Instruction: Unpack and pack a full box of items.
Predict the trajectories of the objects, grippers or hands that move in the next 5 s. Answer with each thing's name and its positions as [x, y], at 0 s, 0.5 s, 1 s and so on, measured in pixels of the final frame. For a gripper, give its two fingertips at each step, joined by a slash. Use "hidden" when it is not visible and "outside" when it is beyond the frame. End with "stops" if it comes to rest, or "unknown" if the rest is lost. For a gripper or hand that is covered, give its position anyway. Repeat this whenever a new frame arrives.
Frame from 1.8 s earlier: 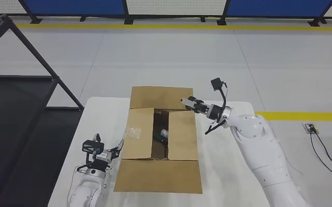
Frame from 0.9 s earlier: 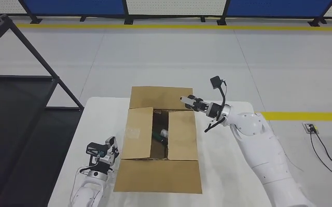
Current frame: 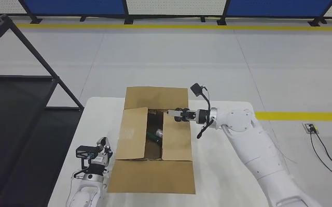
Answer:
clear tape strip: [126, 134] [126, 134] [119, 130] hidden hidden [118, 132] [120, 133] [121, 134] [119, 134] [115, 134] [112, 134]
robot's left gripper: [106, 137]/[106, 137] [104, 137]/[104, 137] [101, 138]/[101, 138] [101, 139]/[102, 139] [104, 140]/[104, 140] [106, 140]/[106, 140] [109, 138]/[110, 138] [110, 139]/[110, 139] [105, 139]/[106, 139] [100, 138]/[100, 138] [94, 139]/[94, 139]
robot's right gripper: [168, 113]/[175, 114] [167, 117]/[177, 121] [166, 117]/[177, 120] [167, 117]/[177, 121] [167, 118]/[177, 121] [166, 119]/[176, 121] [147, 126]/[162, 126] [137, 131]/[147, 132] [139, 130]/[140, 130] stops

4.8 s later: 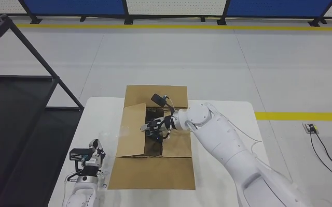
clear tape strip: [113, 134] [110, 134] [107, 133] [107, 131] [107, 129] [108, 128] [107, 128] [106, 128] [106, 129] [105, 129] [108, 130]
robot's left gripper: [97, 139]/[98, 139] [93, 139]/[94, 139] [84, 140]/[103, 140] [86, 138]/[103, 138] [86, 132]/[103, 133] [88, 129]/[105, 129] [90, 128]/[107, 129] [86, 130]/[103, 130] [85, 130]/[102, 130] [84, 131]/[101, 131] [82, 131]/[100, 131]
robot's right gripper: [141, 129]/[141, 129] [140, 129]/[140, 129] [140, 128]/[140, 128] [138, 108]/[153, 113] [125, 112]/[137, 116] [118, 123]/[118, 123] [115, 123]/[116, 123] [113, 120]/[113, 120] [114, 124]/[114, 124] [117, 127]/[118, 127] [119, 129]/[119, 129]

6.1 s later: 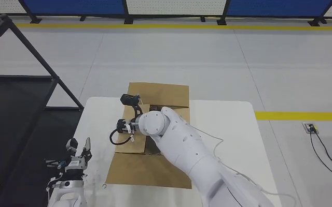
clear tape strip: [116, 132] [117, 131] [117, 131] [117, 131] [117, 131] [117, 131] [115, 131] [113, 135] [113, 137] stops
robot's left gripper: [70, 139]/[91, 138] [67, 143]/[89, 141] [73, 157]/[104, 172] [85, 165]/[111, 189] [85, 153]/[115, 173] [82, 134]/[116, 146] [87, 131]/[120, 141] [90, 130]/[124, 137] [95, 128]/[128, 133] [93, 127]/[126, 130] [56, 145]/[94, 145]
robot's right gripper: [116, 126]/[116, 126] [117, 114]/[117, 114] [150, 77]/[160, 85] [158, 72]/[171, 85] [184, 69]/[195, 86] [179, 83]/[191, 99] [179, 79]/[183, 95] [171, 93]/[177, 108] [168, 100]/[174, 121] [166, 108]/[172, 128] [165, 111]/[172, 127]

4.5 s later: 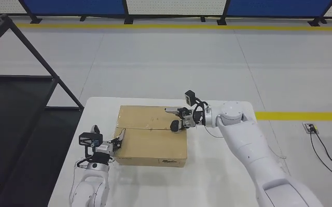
robot's left gripper: [93, 127]/[126, 130] [56, 145]/[94, 145] [57, 147]/[95, 146] [75, 139]/[108, 145] [91, 132]/[118, 143] [94, 130]/[120, 141] [70, 135]/[104, 139] [62, 137]/[95, 136] [88, 142]/[94, 127] [97, 147]/[97, 127] [114, 144]/[102, 119]
robot's right gripper: [166, 108]/[172, 128] [165, 111]/[172, 127] [164, 111]/[170, 127] [163, 114]/[170, 129] [162, 114]/[169, 130] [160, 115]/[168, 130] [161, 114]/[168, 129] [162, 113]/[170, 129] [161, 112]/[168, 128] stops

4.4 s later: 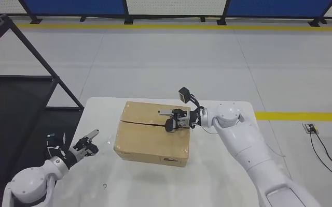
clear tape strip: [112, 138] [112, 137] [112, 136] [113, 136] [114, 131] [114, 126] [108, 116] [97, 108] [83, 107] [82, 108] [107, 106]
robot's left gripper: [95, 147]/[97, 129] [112, 144]/[100, 119] [118, 140]/[106, 116] [118, 141]/[106, 118] [121, 135]/[105, 113] [116, 125]/[96, 107] [111, 118]/[94, 106] [98, 108]/[92, 104] [90, 108]/[89, 107] [92, 109]/[91, 109] [116, 111]/[115, 108]

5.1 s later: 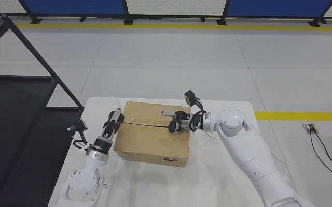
clear tape strip: [113, 106] [108, 111] [104, 117] [107, 121] [111, 126] [113, 129] [114, 129] [115, 128] [115, 125] [112, 117] [108, 113]
robot's left gripper: [118, 113]/[119, 109] [128, 115]/[132, 112] [115, 120]/[111, 115] [99, 142]/[80, 125] [104, 145]/[82, 124] [115, 141]/[97, 120] [116, 133]/[95, 113] [116, 127]/[94, 111] [121, 129]/[100, 112] [112, 115]/[87, 103] [101, 111]/[70, 105]

